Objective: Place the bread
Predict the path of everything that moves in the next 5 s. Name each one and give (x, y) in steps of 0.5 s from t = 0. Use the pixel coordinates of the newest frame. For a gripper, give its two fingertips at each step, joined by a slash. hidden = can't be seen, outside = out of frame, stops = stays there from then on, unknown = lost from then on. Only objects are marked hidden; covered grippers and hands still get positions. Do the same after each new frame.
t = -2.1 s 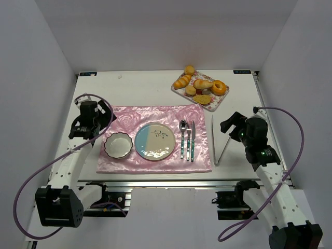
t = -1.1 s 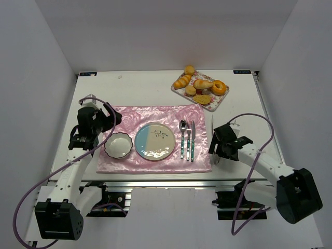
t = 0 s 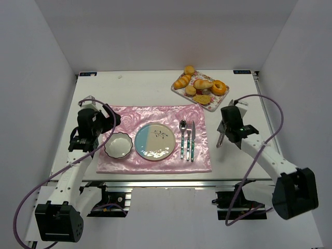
metal tongs: (226, 123) (217, 105) (210, 101) (207, 95) (207, 95) (202, 103) (185, 128) (173, 147) (182, 135) (195, 116) (197, 95)
large golden twisted bread: (203, 84) (203, 84) (203, 84) (203, 84) (202, 84) (188, 86) (162, 112) (149, 138) (153, 139) stops
robot's right gripper: (222, 126)/(226, 128) (210, 108)/(217, 110) (207, 102)/(215, 106) (203, 96)/(211, 103) (205, 94)/(208, 97) (206, 96)/(209, 99) (177, 140)/(180, 139) (171, 152)/(177, 150) (179, 149)/(191, 147) (196, 115)/(205, 116) (198, 97)/(206, 96)

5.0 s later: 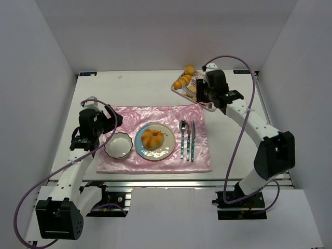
metal tongs: (198, 93) (199, 95) (199, 97) (200, 97) (198, 97) (199, 97) (200, 107) (188, 139) (187, 143) (187, 138) (187, 128)
small round bun: (192, 91) (192, 91) (190, 91) (190, 91) (188, 90) (189, 90) (187, 98) (170, 133) (168, 138) (168, 143) (169, 144)
robot's right gripper: (197, 96)/(206, 95) (199, 93)/(207, 92) (198, 97)/(206, 96) (199, 96)/(207, 96) (195, 99)/(203, 99) (199, 96)/(203, 96) (203, 104)/(207, 104) (190, 140)/(194, 140) (188, 144)/(194, 143) (188, 145)/(194, 144) (189, 129)/(195, 128)

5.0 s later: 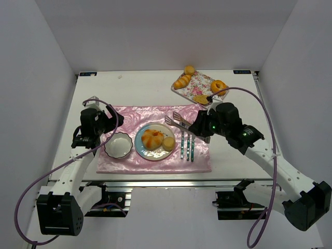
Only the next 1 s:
metal tongs: (187, 128) (223, 121) (228, 136)
robot's right gripper: (189, 128)/(195, 127) (222, 122)/(229, 124) (226, 137)/(237, 142)

